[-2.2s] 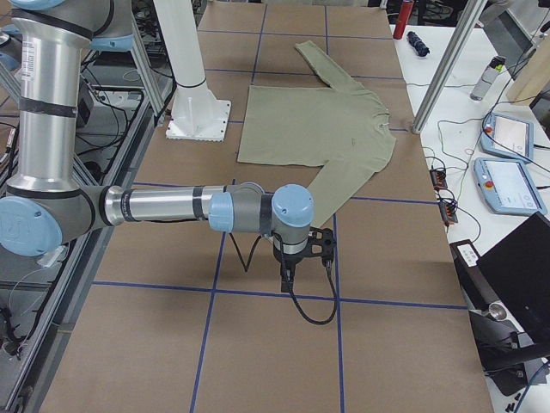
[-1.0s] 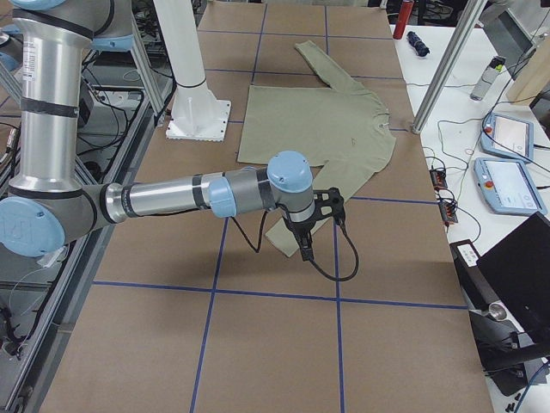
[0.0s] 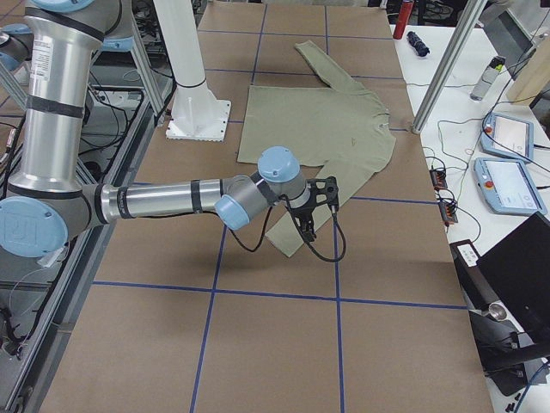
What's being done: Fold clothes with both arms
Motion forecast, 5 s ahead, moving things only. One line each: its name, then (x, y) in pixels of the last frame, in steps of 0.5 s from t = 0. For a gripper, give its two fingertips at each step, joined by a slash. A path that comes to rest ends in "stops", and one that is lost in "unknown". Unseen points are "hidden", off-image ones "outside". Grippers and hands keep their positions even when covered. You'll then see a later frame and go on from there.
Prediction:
robot's right gripper: (312, 209)/(313, 237) (307, 204)/(303, 227) (303, 225)/(300, 245) (300, 236)/(297, 256) (296, 238)/(293, 256) (294, 241)/(291, 259) (294, 242)/(291, 259) (294, 248)/(293, 250) (296, 231)/(296, 232) (317, 186)/(317, 187) (344, 127)/(344, 128)

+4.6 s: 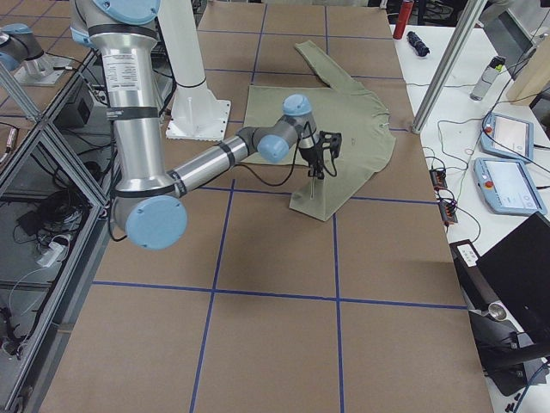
olive green long-sleeve shirt: (321, 130) (320, 126) (319, 122) stops
robot's left gripper: outside outside outside outside outside outside outside outside outside/(311, 8) (310, 16)/(300, 24) (307, 26)/(299, 34)
robot's right gripper: (320, 180)/(320, 181) (347, 122)/(347, 122) (358, 77)/(358, 78) (346, 66)/(346, 66) (336, 59)/(336, 59) (337, 58)/(336, 60) (339, 52)/(335, 63) (359, 62)/(355, 75) (375, 109)/(378, 125) (376, 173)/(387, 196) (347, 216)/(359, 243)

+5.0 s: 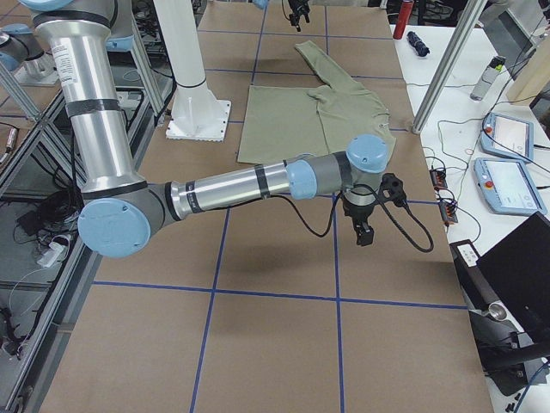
robot's left gripper: (307, 25)/(299, 33) (303, 36)/(294, 43) (302, 42)/(295, 48) (301, 44)/(295, 48) (300, 45)/(295, 49) (299, 47)/(297, 48) (304, 45)/(304, 45) (323, 50)/(322, 50) (346, 63)/(346, 63) (349, 95)/(349, 95) (322, 122)/(321, 122)
robot's right gripper: (349, 216)/(360, 242) (341, 219)/(352, 246) (340, 220)/(351, 247) (340, 221)/(351, 248) (339, 223)/(349, 250) (338, 223)/(349, 250) (332, 230)/(342, 257) stops

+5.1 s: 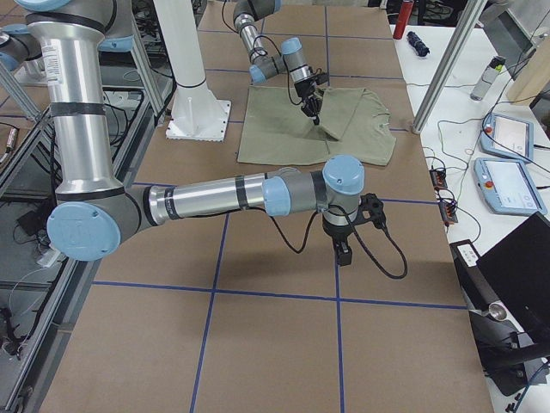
robot's left gripper: (318, 125)/(318, 125) (312, 129)/(311, 130) (317, 123)/(310, 127) (334, 89)/(326, 98) (339, 50)/(329, 59) (337, 35)/(327, 44) (333, 32)/(322, 40) stops
robot's right gripper: (331, 233)/(340, 261) (332, 233)/(341, 261) (337, 226)/(348, 254) (348, 195)/(360, 219) (345, 148)/(352, 168) (329, 121)/(332, 134) (326, 119)/(328, 128) (323, 127)/(324, 134) (320, 131)/(322, 136) stops

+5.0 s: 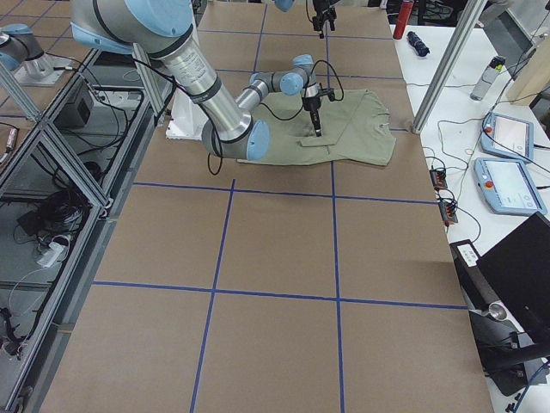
robot's left gripper: (332, 33)/(322, 40) (332, 33)/(322, 40) (332, 33)/(322, 40) (332, 33)/(322, 40) (332, 33)/(322, 40) (329, 32)/(321, 39) (307, 43)/(303, 47) (280, 60)/(279, 64) (263, 74)/(265, 77) (259, 81)/(261, 84) (255, 85)/(257, 89)
robot's right gripper: (318, 133)/(319, 136) (320, 134)/(320, 134) (324, 142)/(324, 142) (326, 151)/(326, 151) (326, 150)/(329, 154) (319, 135)/(324, 147) (295, 118)/(293, 135) (268, 120)/(261, 138) (263, 121)/(255, 140) stops

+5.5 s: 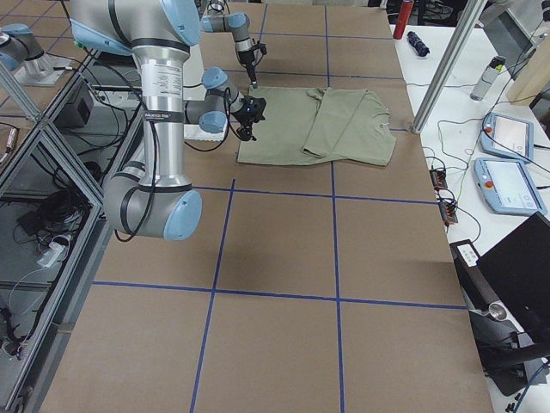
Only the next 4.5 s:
robot's right gripper: (263, 121)/(255, 140) (263, 121)/(255, 139) (263, 121)/(255, 139) (263, 121)/(255, 139) (263, 121)/(255, 139) (263, 121)/(255, 140) (263, 123)/(255, 141) (258, 138)/(249, 151) (253, 146)/(244, 158) (247, 153)/(239, 165)

